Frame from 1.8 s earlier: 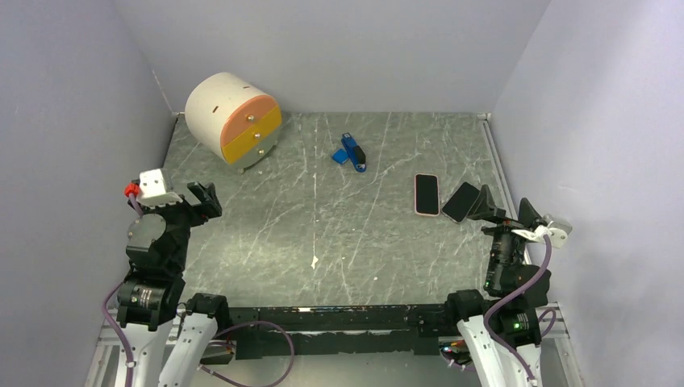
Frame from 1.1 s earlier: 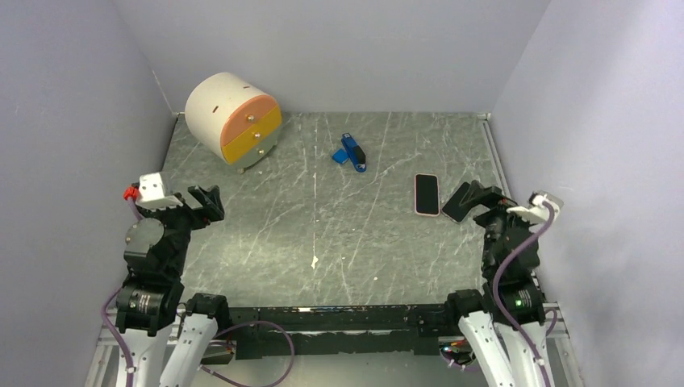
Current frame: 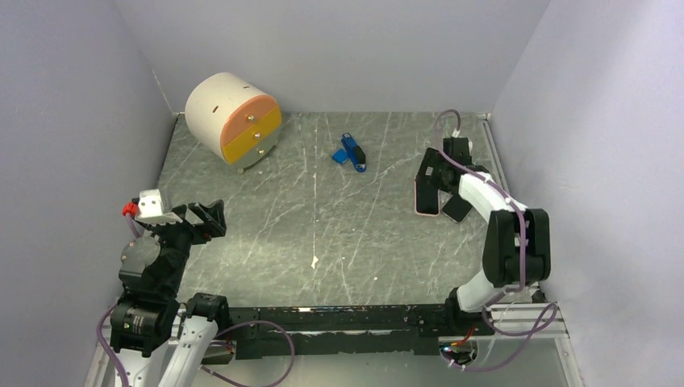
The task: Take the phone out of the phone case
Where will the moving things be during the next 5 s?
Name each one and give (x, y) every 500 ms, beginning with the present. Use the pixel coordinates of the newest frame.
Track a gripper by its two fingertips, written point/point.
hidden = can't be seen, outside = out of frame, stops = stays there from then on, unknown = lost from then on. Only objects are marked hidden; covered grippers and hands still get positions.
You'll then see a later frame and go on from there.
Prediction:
black phone: (426, 195) (426, 195) (426, 195) (412, 196) (377, 208) (350, 213) (328, 219) (322, 218) (315, 207) (305, 194) (294, 180)
pink phone case: (426, 195) (426, 195) (426, 195) (412, 196) (377, 208) (350, 213) (328, 219) (322, 219) (315, 208) (305, 195) (294, 181)
robot's left gripper: (185, 204)/(220, 199) (193, 204)/(227, 201) (196, 203)/(230, 202) (211, 198)/(243, 198) (253, 198)/(276, 196) (284, 200)/(302, 195) (293, 196)/(308, 191) (303, 205)/(313, 201) (311, 204)/(314, 203) (301, 190)/(303, 190) (284, 172)/(284, 171)
robot's right gripper: (421, 179)/(448, 189) (414, 185)/(441, 190) (415, 192)/(442, 196) (402, 192)/(423, 193) (368, 206)/(388, 205) (339, 209)/(358, 208) (315, 218)/(333, 211) (310, 218)/(328, 209) (306, 216)/(322, 204) (307, 204)/(326, 189) (326, 195)/(343, 185)

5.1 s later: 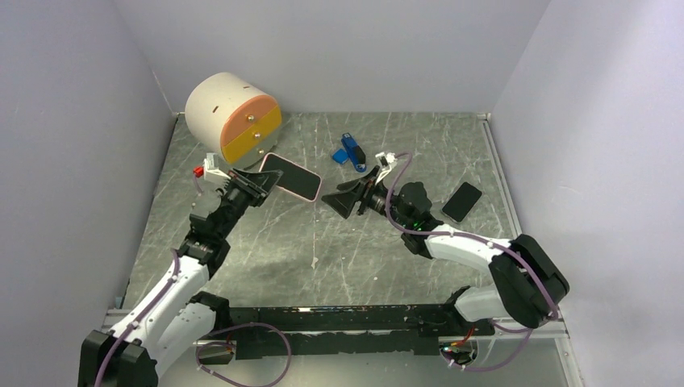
black phone: (291, 176) (293, 175) (293, 171) (294, 170) (297, 170) (302, 172) (299, 177) (298, 182) (297, 187) stops
pink phone case: (291, 177) (293, 175) (293, 171) (294, 170) (297, 170) (302, 172) (299, 177) (298, 182) (297, 187) stops
robot's left gripper: (279, 172)/(280, 171) (281, 169)/(281, 168) (280, 166)/(281, 165) (282, 166)/(282, 165) (285, 165)/(285, 164) (290, 161)/(291, 160) (289, 166)/(289, 166) (291, 168)/(292, 169) (293, 174)/(293, 174) stops
robot's right gripper: (323, 196)/(337, 186) (318, 196)/(323, 188) (316, 195)/(318, 189) (314, 193)/(315, 190) (317, 194)/(317, 193) (315, 197)/(315, 197) (321, 199)/(323, 192) (326, 214)/(326, 199) (320, 219)/(316, 204) (318, 217)/(316, 210) (316, 220)/(315, 217)

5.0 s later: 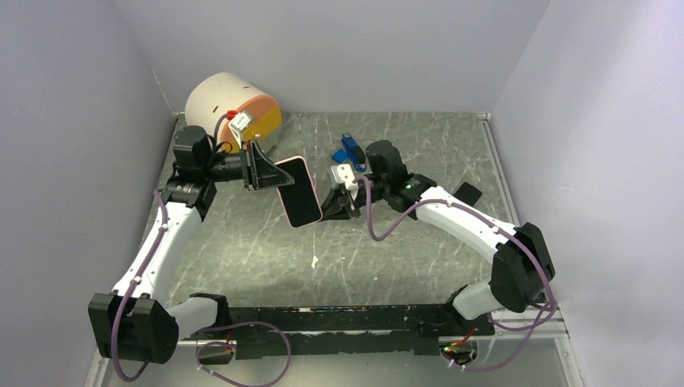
robot's left gripper: (294, 179)/(294, 180) (293, 180)/(293, 181) (293, 180)/(294, 181) (294, 181)/(294, 182) (296, 181)/(296, 182) (298, 182)/(298, 183) (300, 184)/(300, 184) (302, 182)/(302, 182) (305, 179)/(305, 179) (306, 182)/(306, 181) (300, 177)/(307, 173)
robot's right gripper: (316, 220)/(315, 216) (317, 223)/(313, 211) (316, 220)/(314, 213) (316, 221)/(314, 214) (315, 221)/(312, 215) (312, 214)/(311, 211) (314, 219)/(314, 211) (313, 205)/(314, 199) (312, 201)/(313, 198) (313, 204)/(314, 203) (314, 207)/(314, 207)

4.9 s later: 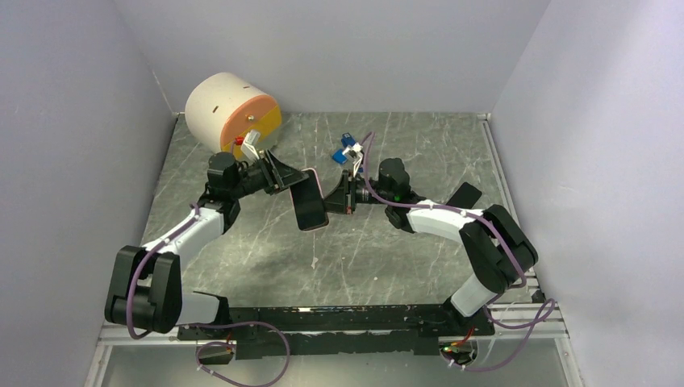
black phone: (308, 199) (310, 200) (315, 200) (320, 199) (320, 198) (320, 196) (319, 199) (315, 217) (300, 194) (290, 188) (287, 184)
pink phone case: (308, 199) (310, 200) (315, 200) (320, 199) (320, 198) (320, 196) (320, 199) (342, 184) (366, 182) (368, 188) (365, 189)
robot's left gripper: (302, 179)/(308, 175) (280, 179)/(298, 174) (300, 190)/(325, 205) (307, 195)/(328, 218) (311, 195)/(326, 215) (318, 199)/(324, 208) (318, 205)/(319, 206) (324, 210)/(324, 211) (302, 198)/(302, 198) (292, 188)/(292, 188) (289, 184)/(290, 185)
robot's right gripper: (314, 207)/(314, 206) (316, 204)/(317, 204) (321, 205)/(322, 205) (325, 204)/(326, 205) (326, 203)/(327, 203) (326, 201)/(327, 202) (326, 205)/(327, 205) (344, 194)/(345, 194) (369, 189)/(370, 190) (372, 195)/(373, 195) (369, 196)/(370, 197)

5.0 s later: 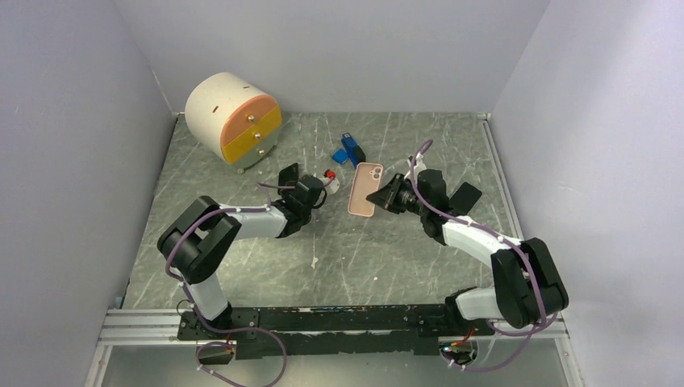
pink phone case: (364, 189) (363, 191) (361, 193) (362, 193) (360, 193) (348, 199) (343, 202) (342, 201) (336, 198) (320, 187) (313, 188)
robot's left gripper: (289, 184)/(290, 185) (284, 188)/(287, 193) (277, 192)/(285, 205) (273, 197)/(288, 214) (286, 191)/(312, 200) (317, 189)/(334, 192) (323, 184)/(332, 184) (330, 188)/(331, 188) (324, 182)/(324, 182) (307, 165)/(307, 165) (302, 175)/(302, 175)
robot's right gripper: (369, 197)/(370, 197) (367, 198)/(368, 198) (365, 200)/(366, 201) (367, 202)/(368, 202) (364, 201)/(365, 201) (352, 207)/(353, 207) (348, 210)/(349, 209) (347, 209)/(348, 209) (344, 206)/(352, 205) (358, 200)/(380, 196) (382, 196)/(409, 195)

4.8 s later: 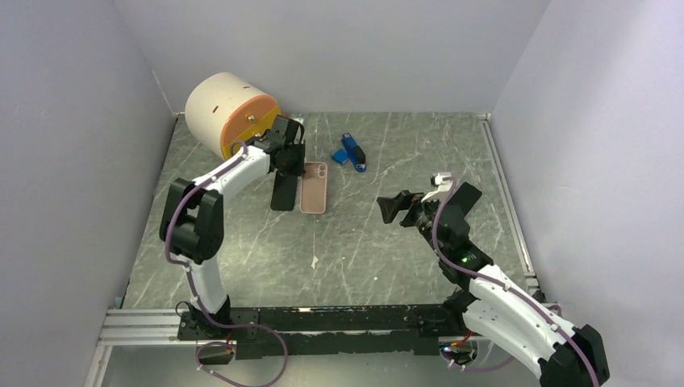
robot's left gripper: (303, 175)/(303, 175) (302, 178)/(302, 178) (301, 178)/(301, 178) (294, 179)/(302, 179) (303, 176)/(326, 176) (332, 194)/(355, 195) (326, 197)/(351, 199) (324, 197)/(349, 199) (310, 188)/(336, 188) (265, 183)/(294, 181) (223, 175)/(258, 175)
robot's right gripper: (380, 197)/(406, 195) (381, 201)/(408, 201) (380, 202)/(407, 201) (378, 203)/(405, 202) (376, 204)/(403, 202) (379, 202)/(406, 202) (379, 202)/(407, 202) (379, 202)/(407, 202) (387, 197)/(415, 197) (420, 185)/(450, 198) (442, 189)/(470, 205)

